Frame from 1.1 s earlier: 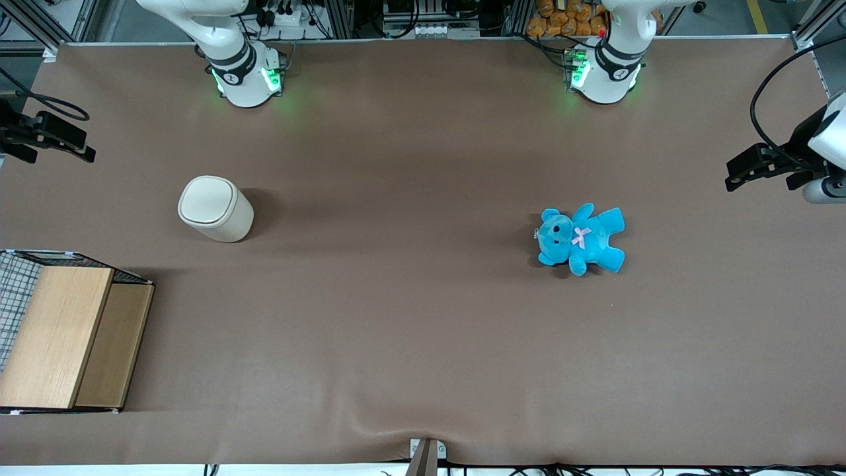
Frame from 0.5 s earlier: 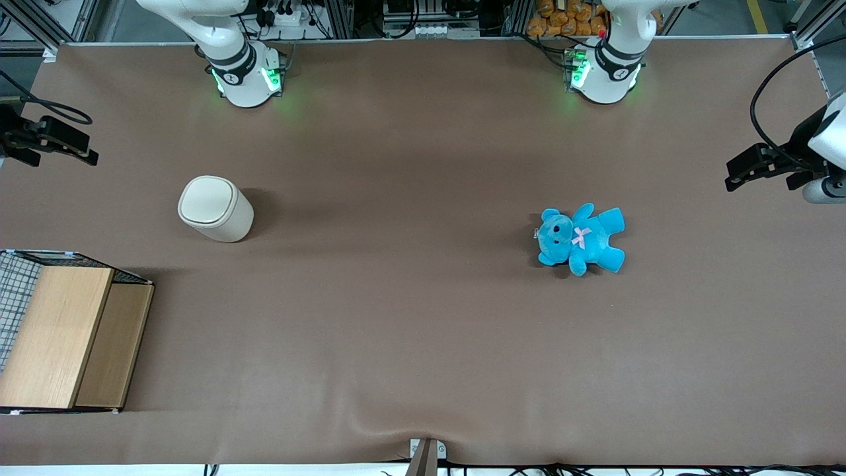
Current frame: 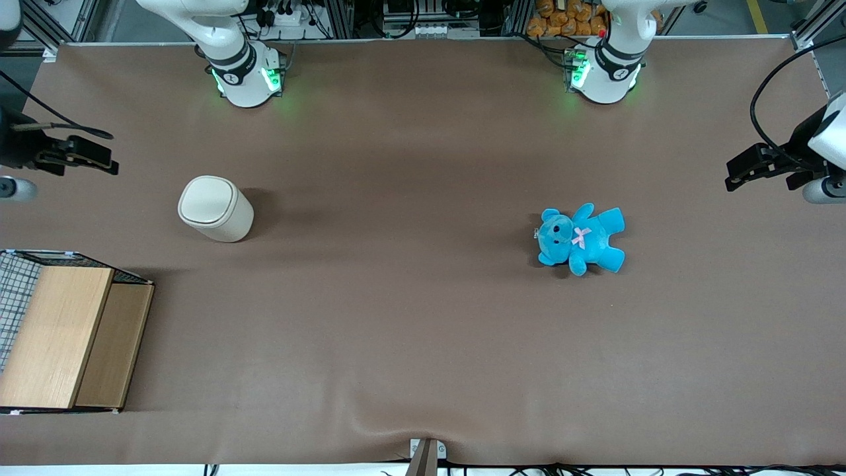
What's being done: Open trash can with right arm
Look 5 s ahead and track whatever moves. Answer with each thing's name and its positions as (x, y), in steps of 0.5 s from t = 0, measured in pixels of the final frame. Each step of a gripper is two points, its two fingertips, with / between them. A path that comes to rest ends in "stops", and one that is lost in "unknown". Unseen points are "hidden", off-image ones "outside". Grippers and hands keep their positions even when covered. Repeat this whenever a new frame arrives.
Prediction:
gripper: (67, 171)/(116, 170) (97, 185)/(140, 185) (148, 188)/(160, 189) (170, 191)/(170, 191) (177, 194)/(177, 194) (188, 193)/(188, 193) (190, 195)/(190, 195) (186, 188)/(186, 188) (179, 181)/(179, 181) (177, 176)/(189, 177) (134, 181)/(179, 185)

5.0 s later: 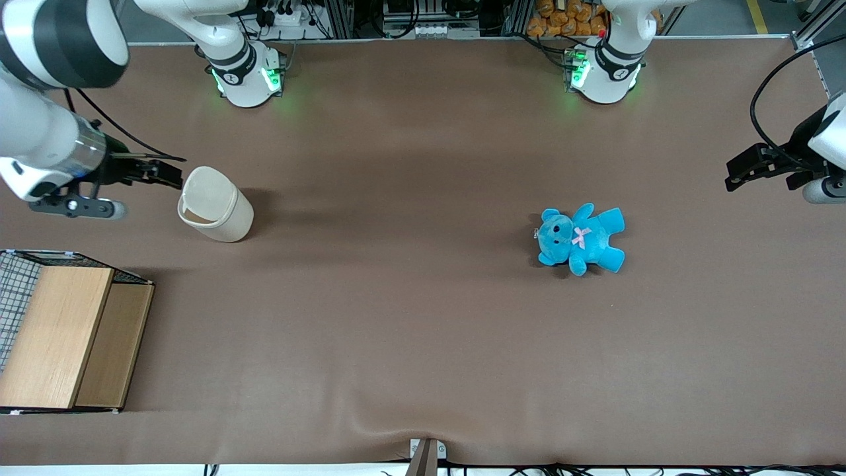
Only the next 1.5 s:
gripper: (135, 181)/(179, 185) (91, 175)/(140, 178) (67, 159)/(119, 161) (48, 161)/(101, 163)

